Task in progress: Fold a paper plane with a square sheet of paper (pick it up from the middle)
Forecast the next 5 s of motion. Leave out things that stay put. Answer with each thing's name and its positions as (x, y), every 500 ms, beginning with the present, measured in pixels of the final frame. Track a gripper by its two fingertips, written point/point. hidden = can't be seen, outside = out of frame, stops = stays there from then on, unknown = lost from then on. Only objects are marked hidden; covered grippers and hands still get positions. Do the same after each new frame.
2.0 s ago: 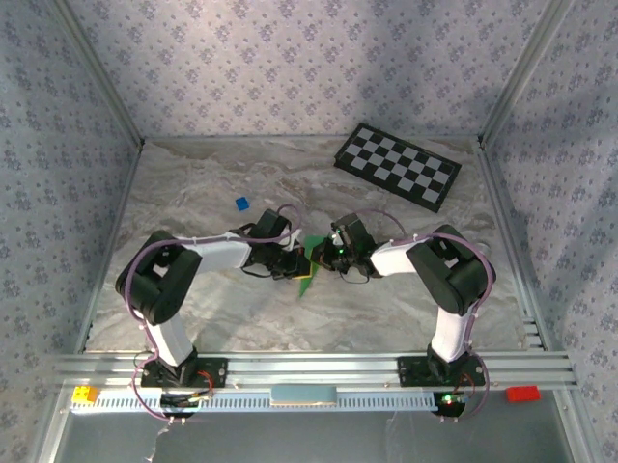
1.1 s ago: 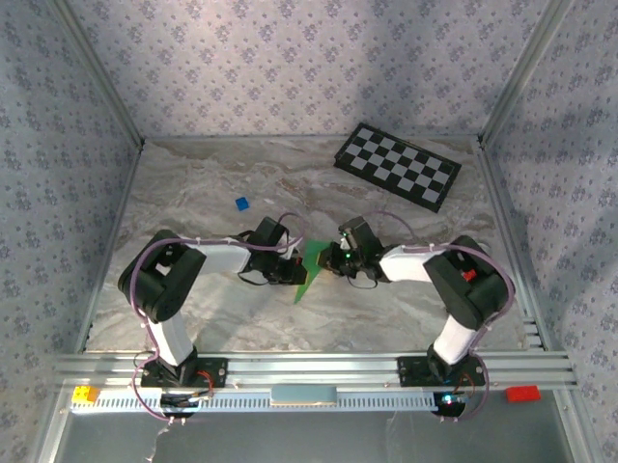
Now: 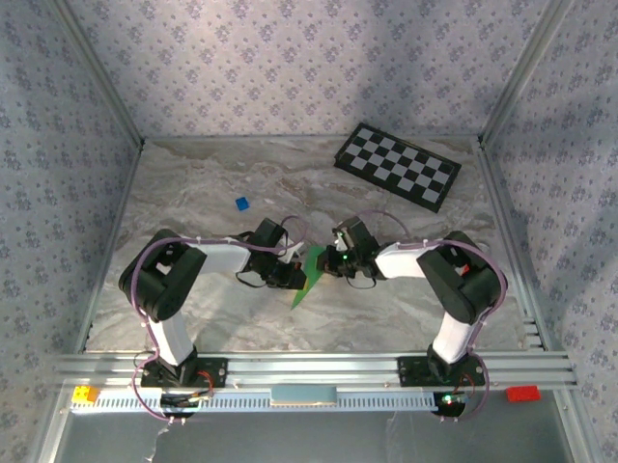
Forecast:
robot's left gripper: (305, 289)/(305, 289) (305, 289)/(305, 289) (305, 289)/(305, 289) (305, 290)/(305, 290) (316, 270)/(316, 270) (318, 280)/(319, 280) (314, 280)/(314, 280) (308, 290)/(308, 290) (301, 297)/(301, 297) (294, 303)/(294, 303) (280, 317)/(280, 317)
robot's right gripper: (318, 265)/(320, 266) (340, 247)/(341, 248) (330, 241)/(332, 241) (325, 258)/(325, 259) stops

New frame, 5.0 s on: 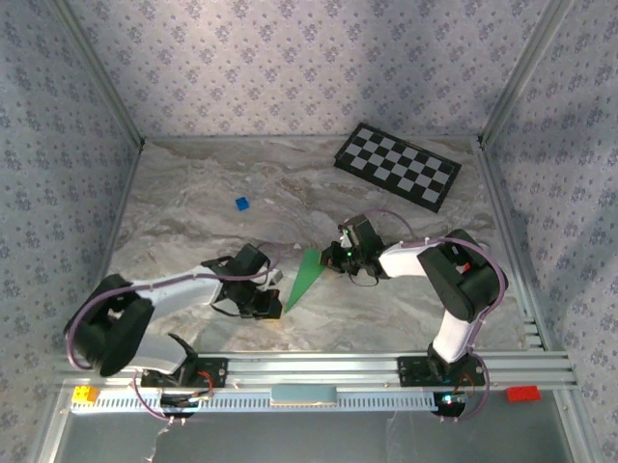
robot's left gripper: (280, 317)/(280, 317) (278, 288)/(280, 287) (279, 271)/(281, 271) (285, 275)/(288, 274) (292, 277)/(295, 276) (296, 282)/(300, 281) (296, 282)/(299, 281) (298, 282)/(302, 280) (299, 283)/(303, 281) stops
robot's right gripper: (322, 261)/(322, 261) (320, 258)/(320, 258) (320, 259)/(322, 260) (330, 264)/(335, 265) (329, 264)/(333, 266) (325, 270)/(330, 271) stops

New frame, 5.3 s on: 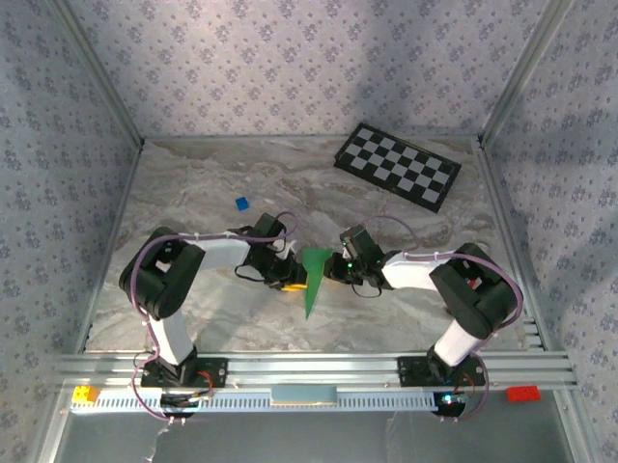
green folded paper: (314, 272) (314, 272) (314, 272) (314, 272) (314, 272) (314, 271) (297, 266) (280, 261) stops
robot's left gripper: (301, 287)/(307, 285) (301, 284)/(308, 281) (302, 280)/(309, 277) (303, 285)/(309, 283) (306, 288)/(310, 287) (309, 288)/(309, 288) (291, 270)/(291, 270) (276, 274)/(276, 274) (276, 275)/(276, 275) (278, 274)/(278, 274) (279, 275)/(282, 275)
robot's right gripper: (324, 272)/(327, 273) (324, 272)/(327, 273) (324, 272)/(327, 273) (324, 272)/(327, 273) (324, 272)/(327, 273) (324, 271)/(327, 272) (326, 270)/(332, 272) (305, 264)/(312, 266) (290, 260)/(297, 263) (288, 260)/(291, 262) (290, 263)/(291, 263)

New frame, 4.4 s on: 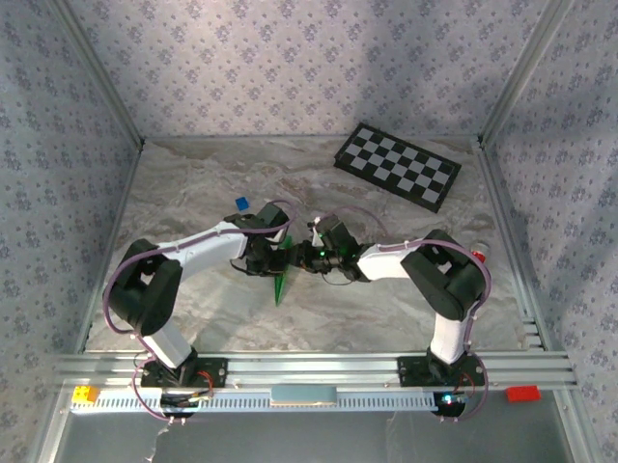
robot's left gripper: (278, 274)/(278, 274) (279, 275)/(281, 275) (280, 274)/(283, 274) (281, 274)/(284, 274) (281, 275)/(284, 275) (281, 276)/(284, 276) (284, 278)/(285, 278) (284, 276)/(285, 276) (283, 276)/(287, 276) (279, 273)/(289, 273) (280, 271)/(290, 271)
robot's right gripper: (286, 259)/(291, 261) (289, 262)/(291, 263) (290, 264)/(292, 264) (291, 264)/(293, 265) (293, 266)/(296, 267) (299, 262)/(304, 264) (310, 261)/(315, 264) (317, 263)/(323, 265) (321, 260)/(327, 263) (333, 260)/(340, 263) (339, 262)/(346, 265)

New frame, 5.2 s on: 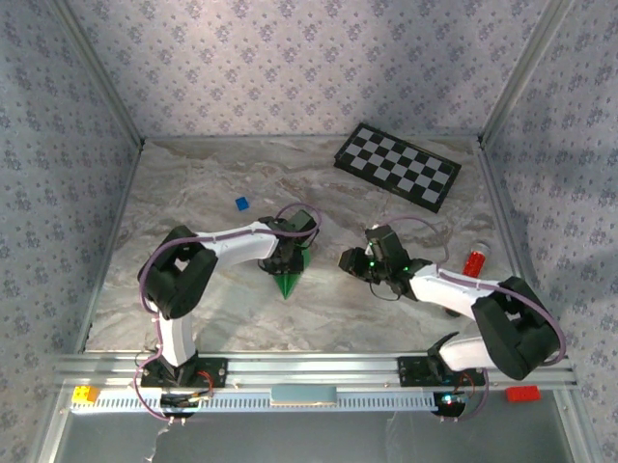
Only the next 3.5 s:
robot's left gripper: (281, 270)/(291, 269) (280, 269)/(292, 268) (279, 261)/(292, 260) (211, 229)/(244, 221) (150, 237)/(183, 223) (171, 226)/(202, 222) stops
robot's right gripper: (341, 262)/(348, 265) (347, 258)/(354, 262) (358, 257)/(366, 261) (407, 219)/(432, 223) (416, 225)/(438, 226) (415, 220)/(449, 223) stops

